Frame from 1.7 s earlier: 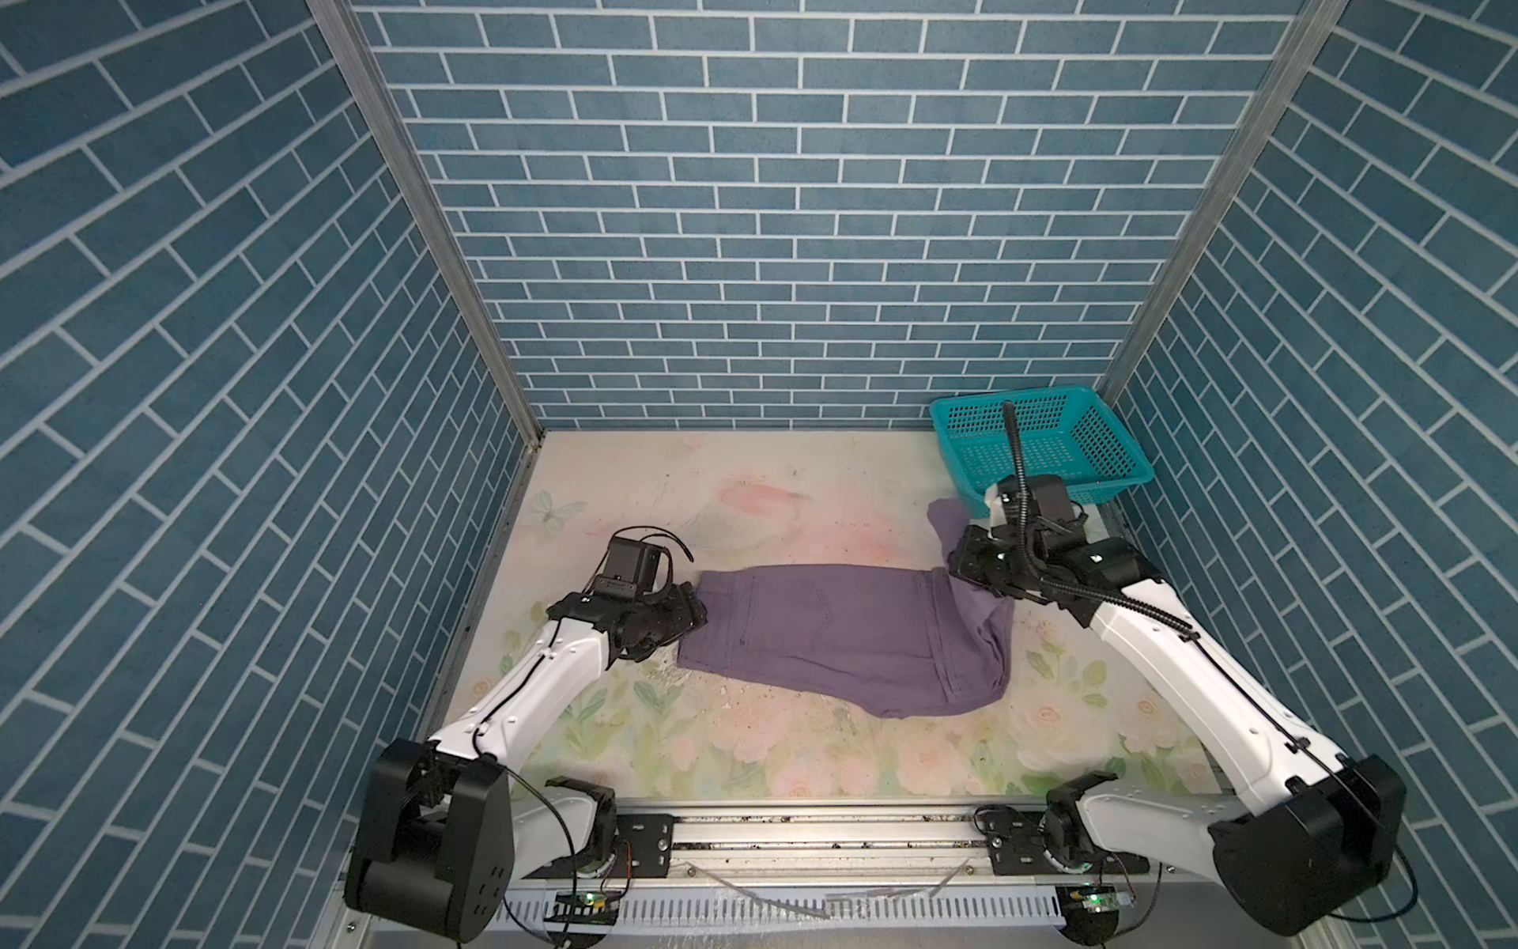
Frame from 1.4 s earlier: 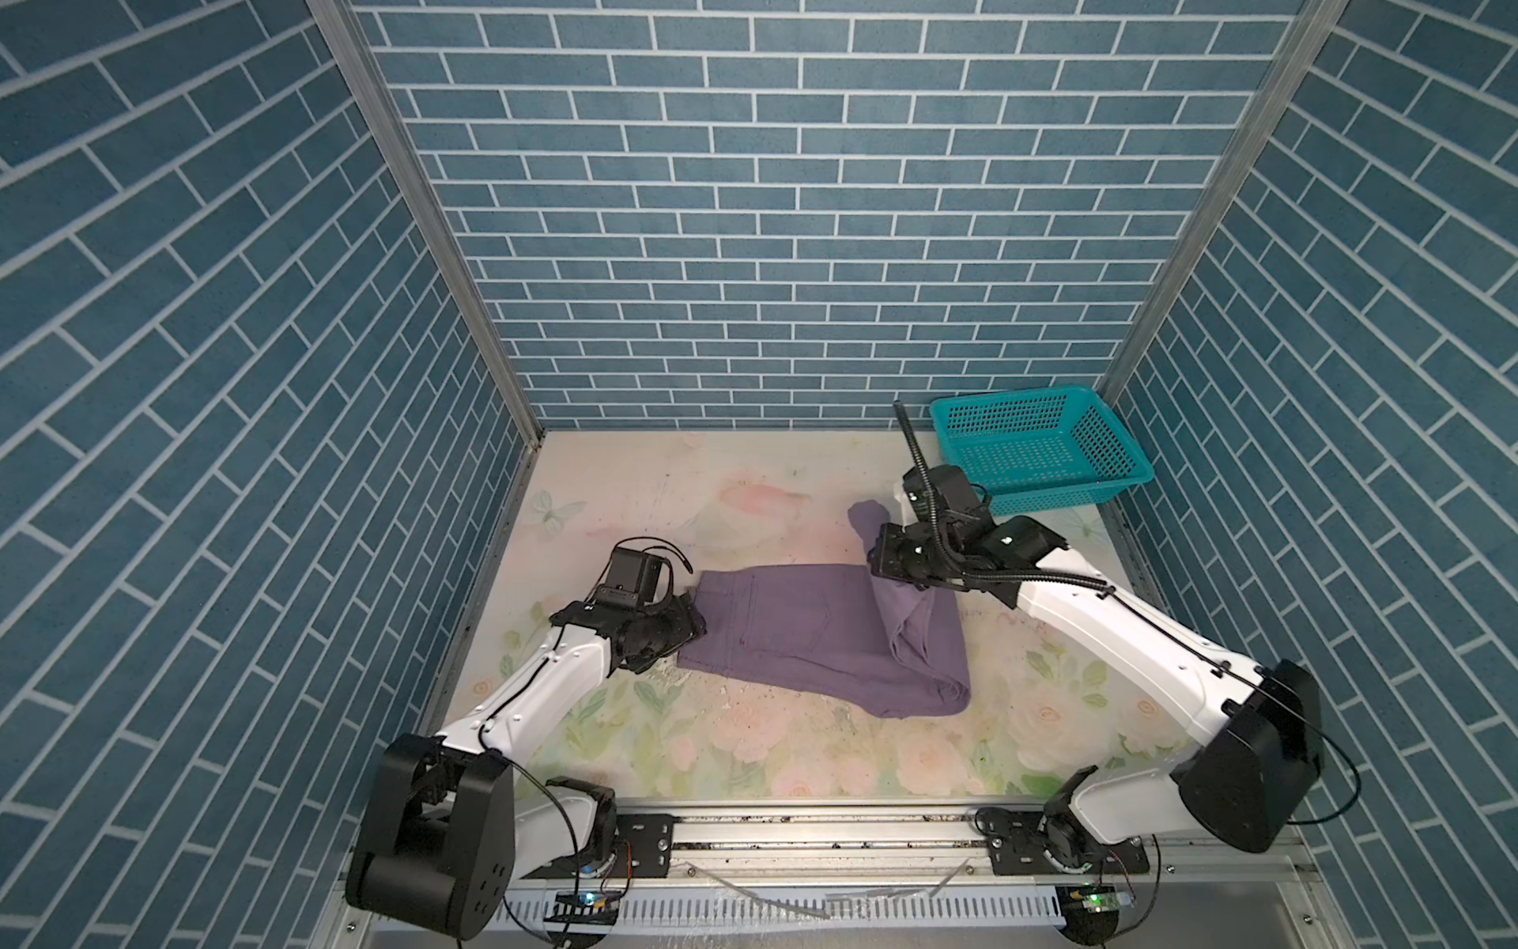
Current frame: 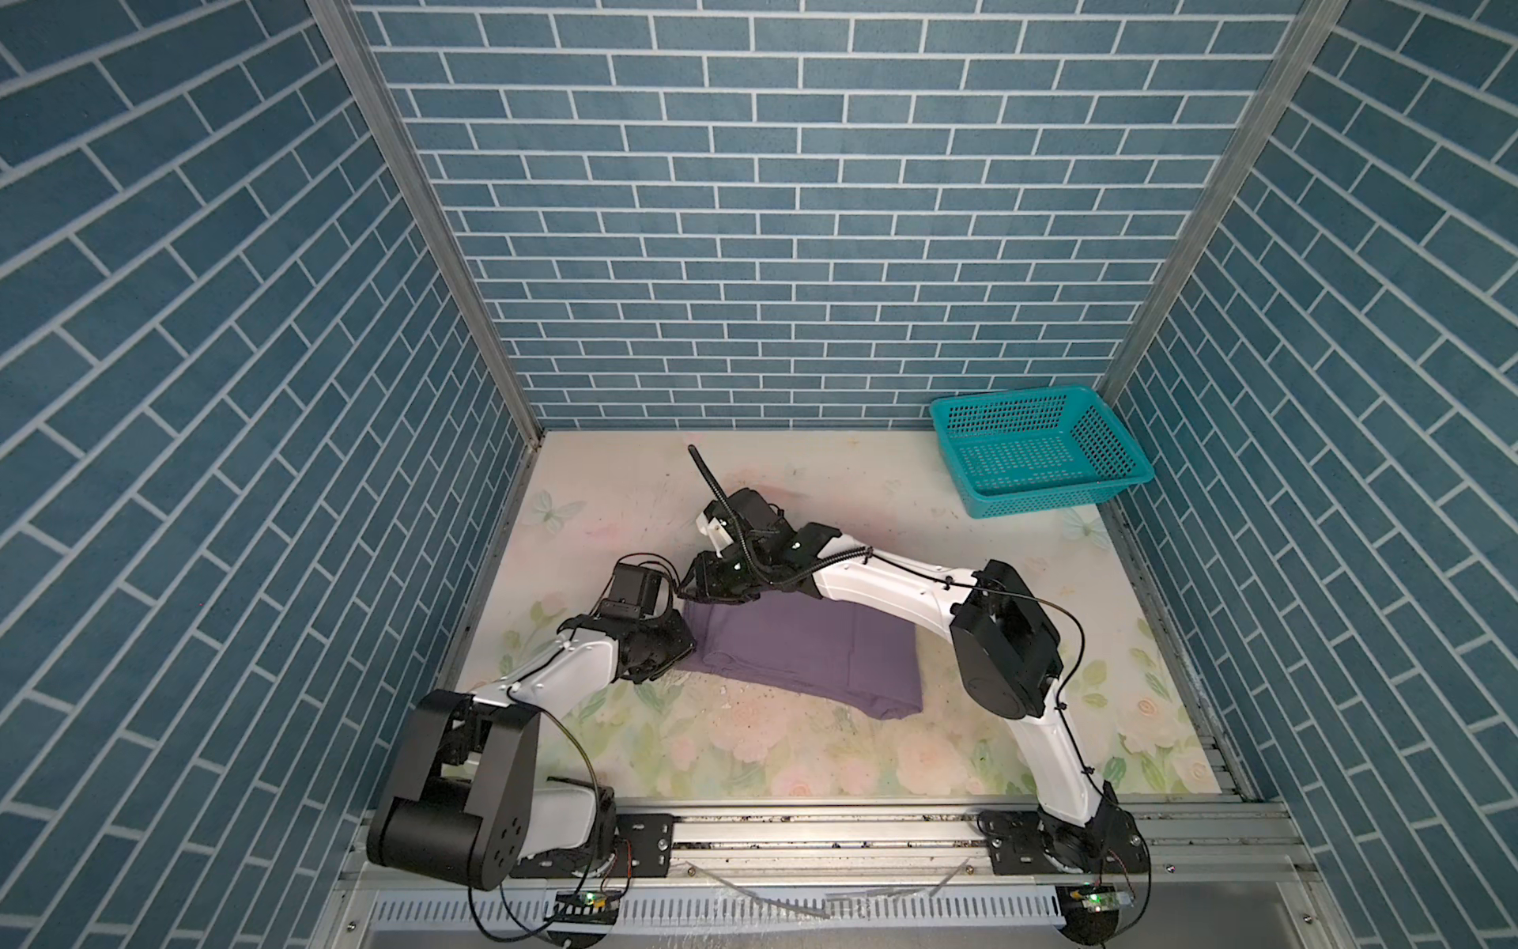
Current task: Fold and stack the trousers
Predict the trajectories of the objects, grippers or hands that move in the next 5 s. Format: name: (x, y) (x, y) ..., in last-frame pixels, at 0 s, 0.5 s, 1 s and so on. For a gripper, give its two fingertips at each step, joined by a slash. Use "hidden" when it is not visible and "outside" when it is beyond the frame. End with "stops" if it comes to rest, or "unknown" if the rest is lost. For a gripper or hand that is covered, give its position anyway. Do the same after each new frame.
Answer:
left gripper: (693, 650)/(688, 638) (697, 631)/(693, 618) (702, 612)/(697, 599) (707, 593)/(702, 579) (711, 601)/(707, 588) (715, 609)/(712, 596) (719, 617)/(716, 605) (691, 620)/(687, 609) (690, 641)/(685, 629) (716, 631)/(712, 617) (724, 615)/(718, 603)
right gripper: (683, 591)/(686, 581) (758, 598)/(761, 586) (833, 605)/(836, 591) (908, 612)/(911, 595) (906, 614)/(908, 598) (904, 617)/(906, 600) (901, 619)/(904, 603) (901, 619)/(904, 603) (878, 625)/(881, 610) (840, 636)/(842, 622) (862, 644)/(864, 628)

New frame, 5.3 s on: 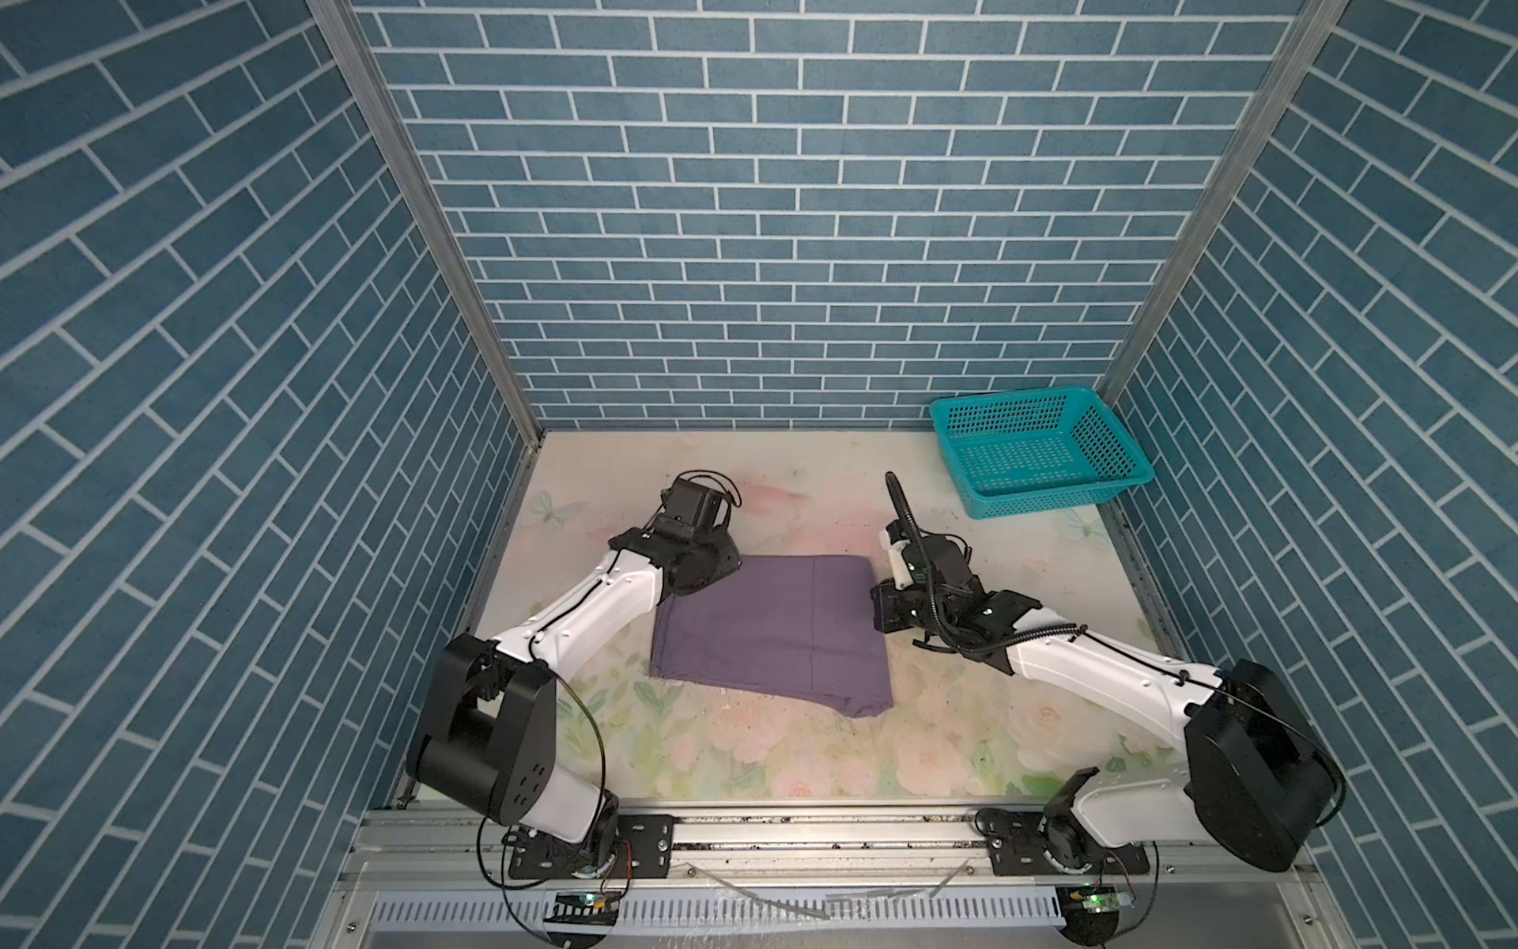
purple trousers: (778, 626) (778, 626) (778, 626) (778, 626) (778, 626) (778, 626) (778, 626) (731, 581) (721, 574) (715, 567) (705, 553)
left gripper: (735, 569)/(728, 558) (735, 588)/(728, 577) (714, 569)/(707, 558) (693, 660)/(688, 648) (683, 664)/(678, 652) (731, 633)/(723, 617) (740, 655)/(735, 641) (681, 593)/(674, 579) (719, 565)/(712, 550) (728, 576)/(721, 563) (728, 577)/(721, 565)
right gripper: (875, 622)/(875, 603) (825, 655)/(825, 641) (837, 655)/(837, 641) (851, 650)/(851, 633) (870, 693)/(870, 679) (889, 636)/(892, 619) (866, 657)/(868, 643) (802, 605)/(804, 593) (804, 574)/(804, 560) (856, 592)/(856, 571) (899, 610)/(899, 584)

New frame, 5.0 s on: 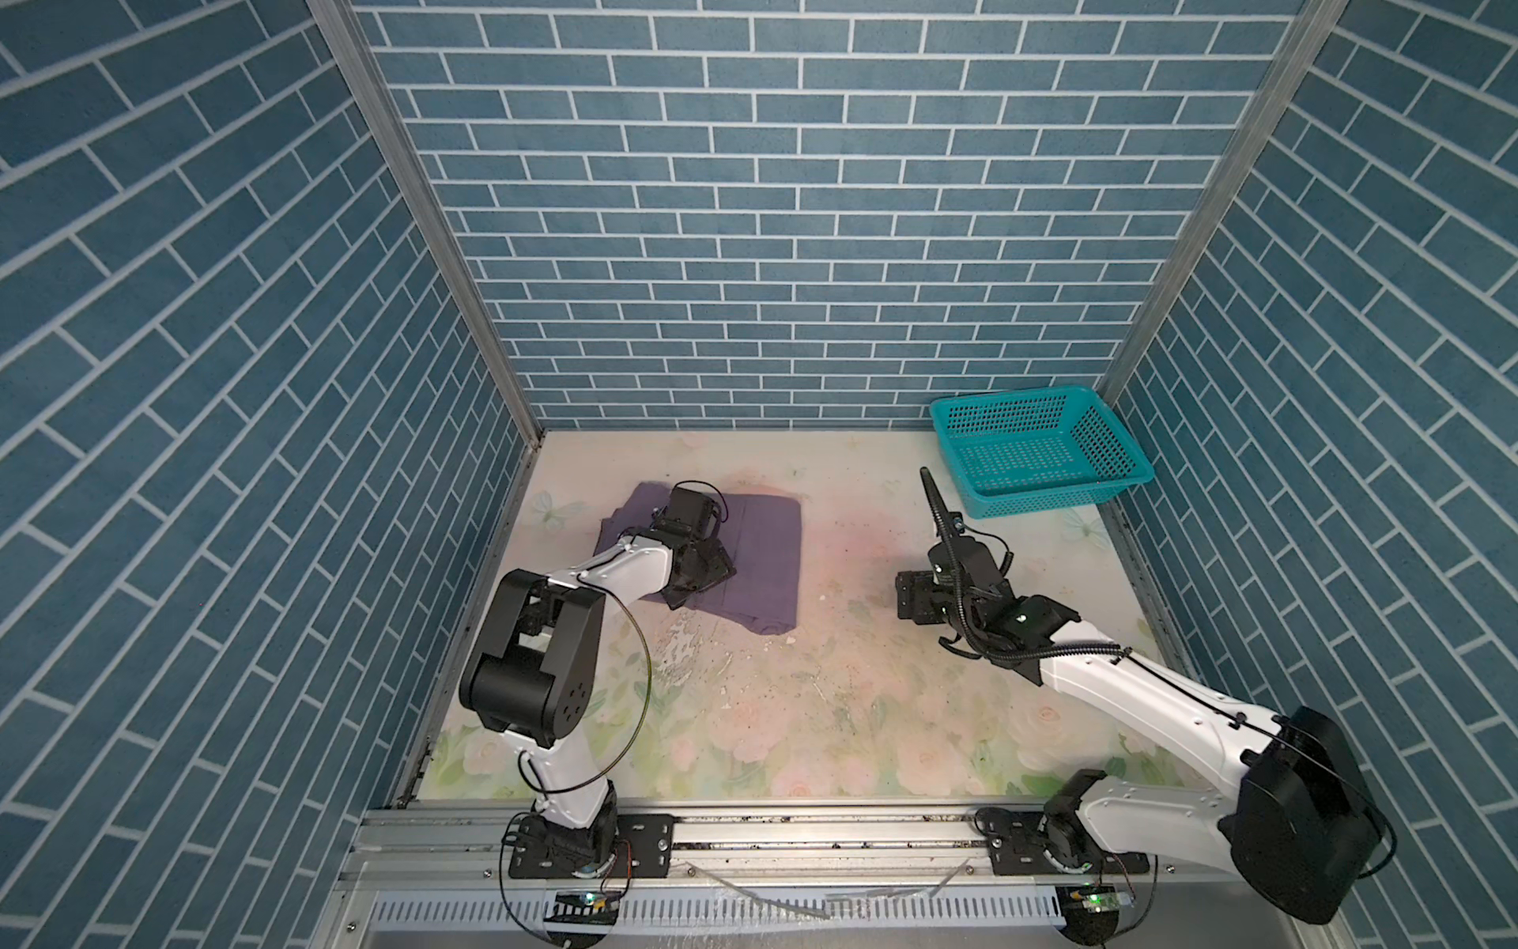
purple trousers: (705, 553) (693, 524) (683, 518) (681, 517) (646, 499) (632, 491) (634, 491) (635, 491) (640, 501) stops
left gripper: (728, 577)/(721, 565) (697, 536)/(690, 522) (776, 536)/(771, 522) (794, 545)/(790, 531) (751, 514)/(747, 500) (735, 501)/(730, 487) (740, 502)/(734, 488) (744, 503)/(737, 489) (741, 528)/(734, 513) (714, 564)/(707, 550) (712, 585)/(705, 571)
right gripper: (899, 610)/(899, 584) (887, 600)/(887, 574) (895, 590)/(895, 564) (905, 591)/(905, 562) (904, 596)/(904, 567) (904, 596)/(904, 568) (905, 594)/(905, 565) (906, 591)/(906, 563) (916, 585)/(917, 557) (935, 586)/(940, 555) (941, 584)/(946, 553)

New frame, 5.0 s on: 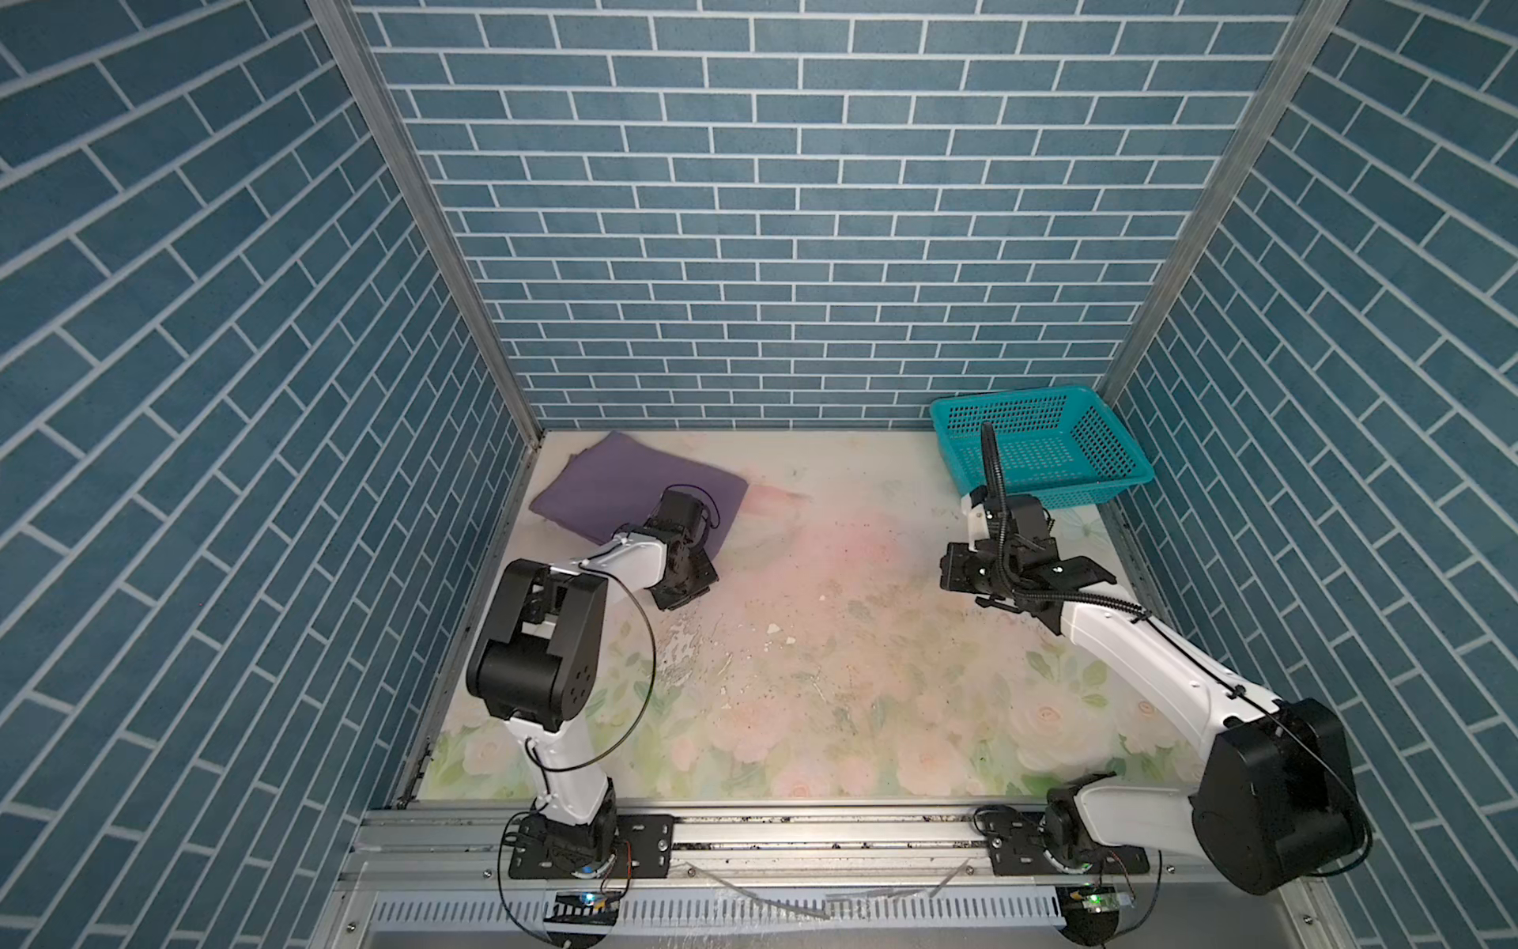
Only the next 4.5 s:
left gripper: (712, 586)/(705, 572) (726, 531)/(719, 517) (730, 523)/(719, 505) (678, 548)/(675, 521) (553, 602)/(588, 591) (534, 614)/(576, 604) (558, 575)/(630, 566) (569, 556)/(650, 549) stops
right gripper: (942, 584)/(946, 553) (944, 584)/(951, 553) (953, 574)/(960, 543) (987, 565)/(995, 533) (1022, 596)/(1034, 565) (1015, 598)/(1027, 567) (1003, 594)/(1012, 561) stops

